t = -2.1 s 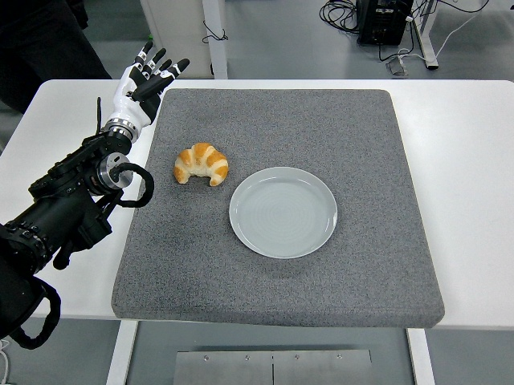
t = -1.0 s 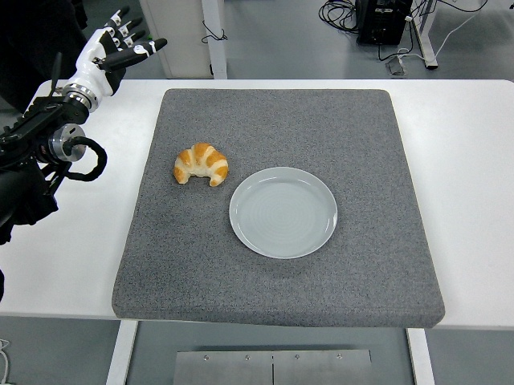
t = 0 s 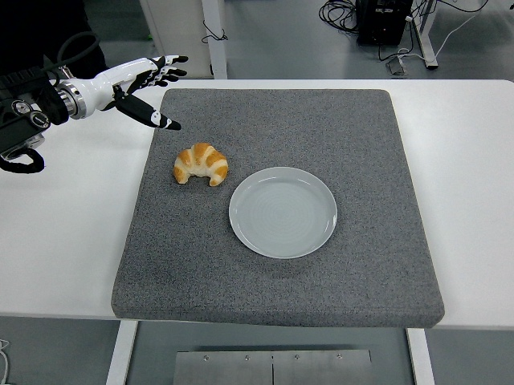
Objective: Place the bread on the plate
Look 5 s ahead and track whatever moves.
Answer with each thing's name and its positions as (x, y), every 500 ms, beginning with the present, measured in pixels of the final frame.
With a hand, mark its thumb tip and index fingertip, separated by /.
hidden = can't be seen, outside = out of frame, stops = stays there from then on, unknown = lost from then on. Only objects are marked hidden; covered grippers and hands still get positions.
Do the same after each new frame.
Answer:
croissant: (202, 164) (202, 164) (202, 164) (202, 164) (202, 164) (202, 164) (202, 163) (202, 161) (200, 139) (192, 83) (203, 39)
white and black robot hand: (179, 127)/(186, 59) (184, 165)/(207, 100) (188, 175)/(215, 112) (193, 181)/(222, 119) (196, 185)/(224, 124) (194, 182)/(221, 122) (198, 184)/(223, 130) (200, 176)/(221, 145) (199, 154)/(217, 127) (191, 100)/(209, 71) (202, 58)/(222, 26)

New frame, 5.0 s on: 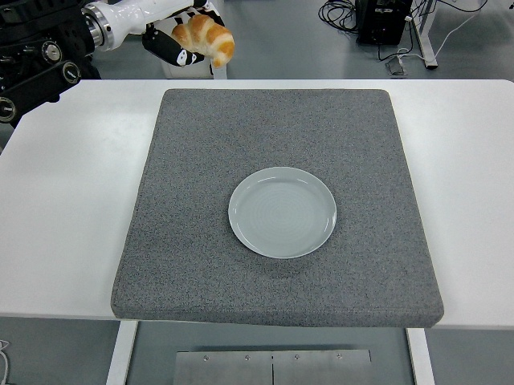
croissant: (203, 39) (260, 67) (318, 99) (327, 135) (319, 156) (309, 176) (300, 190) (294, 201) (292, 206) (289, 208) (288, 210)
white and black robot hand: (202, 58)/(222, 26) (256, 83)/(280, 54) (313, 114)/(342, 86) (319, 149)/(350, 125) (313, 169)/(343, 146) (303, 188)/(333, 167) (294, 201)/(324, 182) (289, 211)/(317, 193) (286, 216)/(313, 197) (282, 219)/(318, 193) (277, 213)/(325, 171)

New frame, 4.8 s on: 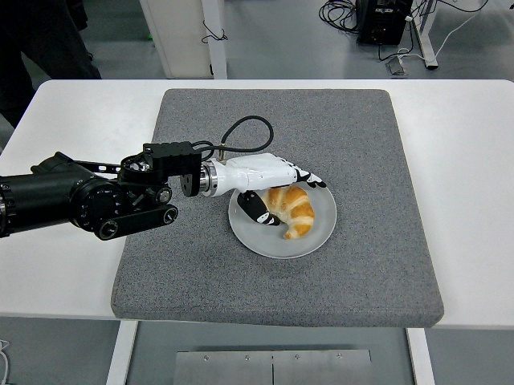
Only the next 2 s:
white and black robot hand: (278, 222)/(324, 186) (275, 203)/(325, 153) (268, 160)/(304, 94) (232, 120)/(226, 61) (205, 90)/(166, 36)

